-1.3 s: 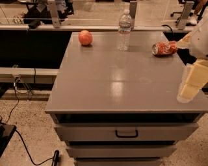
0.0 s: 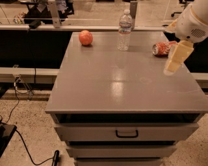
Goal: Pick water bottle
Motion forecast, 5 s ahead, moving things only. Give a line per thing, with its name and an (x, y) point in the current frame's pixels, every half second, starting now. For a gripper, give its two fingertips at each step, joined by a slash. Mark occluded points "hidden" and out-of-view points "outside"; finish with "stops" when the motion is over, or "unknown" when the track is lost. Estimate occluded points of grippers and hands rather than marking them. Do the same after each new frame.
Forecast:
robot gripper: (168, 73)/(166, 30) (159, 63)/(163, 24) (148, 54)/(157, 18) (138, 46)/(152, 13) (133, 42)/(149, 12) (128, 39)/(145, 10) (125, 37)/(142, 10) (122, 36)/(139, 12) (118, 35)/(132, 17) (116, 32)/(123, 22) (118, 30)/(122, 23)

